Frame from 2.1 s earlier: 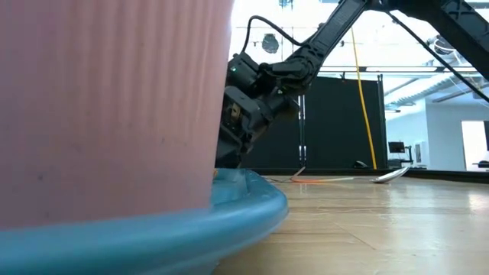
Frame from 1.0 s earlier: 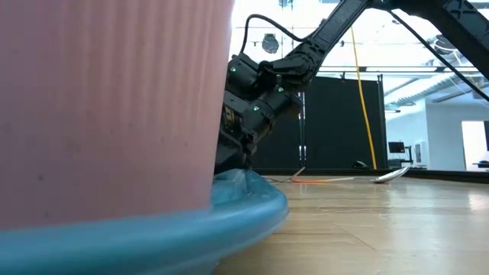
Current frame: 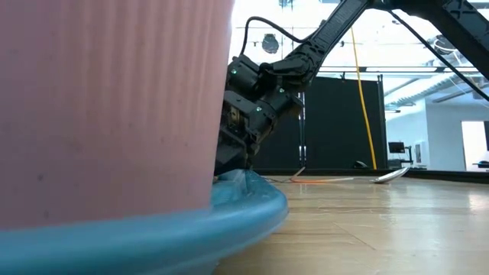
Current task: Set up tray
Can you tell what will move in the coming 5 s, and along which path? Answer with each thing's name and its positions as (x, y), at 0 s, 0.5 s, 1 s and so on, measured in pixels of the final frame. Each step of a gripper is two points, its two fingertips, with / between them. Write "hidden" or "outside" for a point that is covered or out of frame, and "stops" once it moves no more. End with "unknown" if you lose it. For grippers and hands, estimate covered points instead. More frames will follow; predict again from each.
black robot gripper: (200, 179)/(191, 173) (200, 177)/(193, 171) (207, 163)/(203, 159) (227, 152)/(227, 150) (244, 153)/(244, 150) (252, 160)/(252, 157) (253, 172)/(252, 169) (256, 177)/(254, 173) (254, 175)/(253, 172) (249, 167)/(249, 165) (249, 167)/(249, 165)

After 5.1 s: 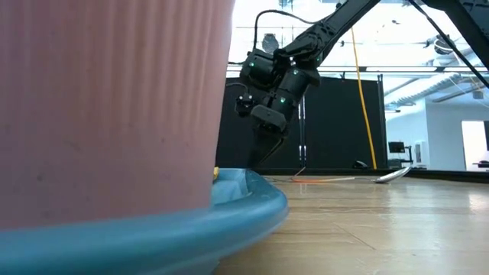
fork with orange handle: (260, 177) (260, 177) (260, 177) (259, 177) (257, 173) (249, 152) (232, 130) (219, 124) (204, 128) (191, 144) (184, 147)
black robot gripper: (249, 168)/(249, 166) (251, 174)/(251, 171) (254, 180)/(254, 176) (253, 179)/(253, 176) (252, 174)/(252, 172) (244, 152)/(244, 150) (227, 129)/(227, 127) (213, 124)/(214, 121) (199, 128)/(199, 126) (187, 144)/(187, 142) (180, 147)/(181, 144)

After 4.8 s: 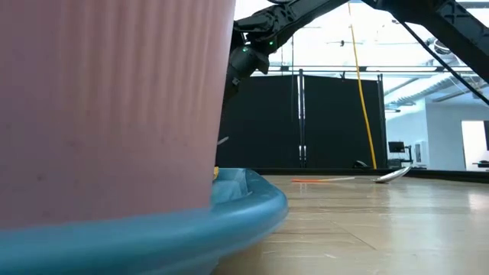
fork with orange handle: (185, 144) (182, 152) (178, 161) (176, 167) stops
black robot gripper: (181, 144)/(182, 141) (178, 151)/(179, 149) (176, 159)/(177, 157) (174, 165)/(175, 162) (174, 167)/(175, 165) (174, 168)/(175, 166) (173, 168)/(175, 165) (171, 166)/(176, 163) (172, 162)/(178, 158) (181, 159)/(187, 156) (190, 156)/(196, 153)

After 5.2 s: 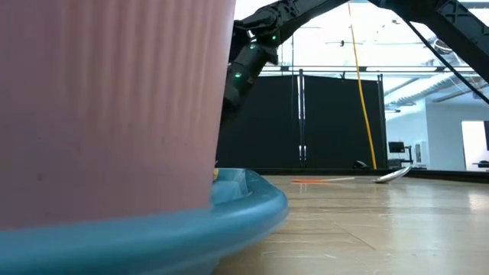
spoon with orange handle: (355, 178) (355, 178) (355, 178) (355, 178) (355, 178) (355, 178) (355, 178) (355, 178) (355, 178) (355, 178) (339, 176)
black robot gripper: (194, 155)/(200, 152) (255, 149)/(258, 147) (308, 152)/(307, 150) (338, 166)/(334, 164) (347, 173)/(342, 170) (349, 177)/(345, 174) (350, 178)/(346, 175) (353, 177)/(349, 174) (357, 181)/(352, 178) (356, 183)/(354, 180) (339, 180)/(339, 177)

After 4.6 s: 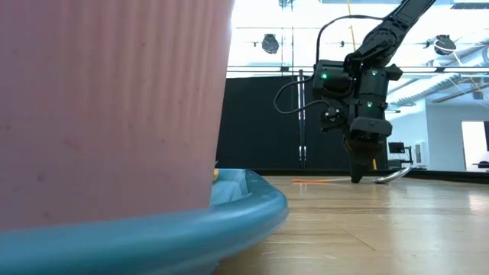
spoon with orange handle: (355, 178) (335, 175) (292, 135) (244, 115) (206, 122) (187, 129) (176, 141) hidden hidden hidden hidden
black robot gripper: (355, 183)/(354, 180) (335, 179)/(335, 176) (293, 137)/(294, 134) (242, 116)/(244, 114) (204, 123)/(205, 120) (185, 130)/(186, 127) (174, 142)/(175, 140) (171, 147)/(173, 144) (169, 151)/(170, 149) (168, 159)/(169, 156) (167, 165)/(169, 163)

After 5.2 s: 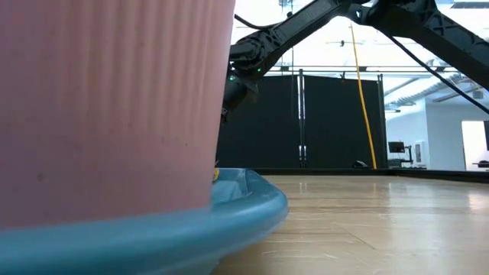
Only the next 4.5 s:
black robot gripper: (167, 167)/(169, 165) (167, 167)/(169, 165) (167, 168)/(169, 165) (166, 168)/(169, 166) (166, 169)/(170, 166) (164, 166)/(170, 163) (164, 162)/(170, 158) (167, 144)/(173, 141) (175, 154)/(181, 151) (179, 160)/(185, 157)

